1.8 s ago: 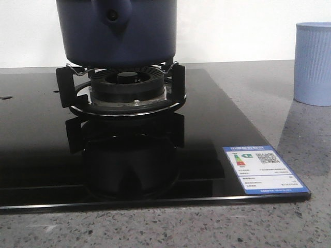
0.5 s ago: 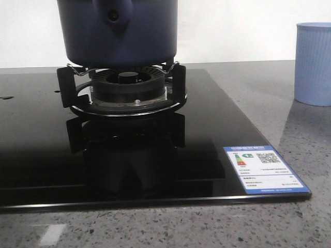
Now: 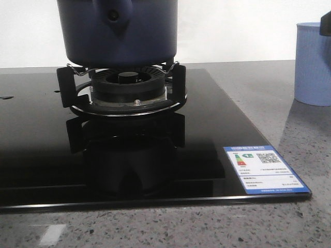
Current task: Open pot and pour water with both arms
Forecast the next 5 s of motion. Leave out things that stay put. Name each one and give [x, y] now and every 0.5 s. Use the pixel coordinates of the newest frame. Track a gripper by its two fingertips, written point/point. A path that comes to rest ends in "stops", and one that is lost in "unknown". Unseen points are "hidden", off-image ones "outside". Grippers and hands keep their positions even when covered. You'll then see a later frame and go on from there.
light blue ribbed cup: [318, 65] [318, 65] [319, 64] [313, 27] hidden hidden hidden hidden hidden hidden hidden
right gripper: [321, 28]/[329, 30] [306, 44]/[319, 41] [308, 46]/[318, 43] outside outside outside outside outside outside outside outside

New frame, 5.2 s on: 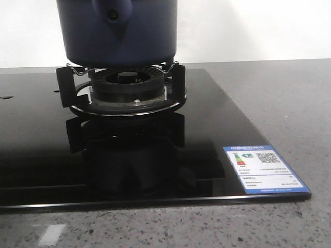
light blue ribbed cup: hidden hidden hidden [323, 23] [306, 60] [302, 64] stops

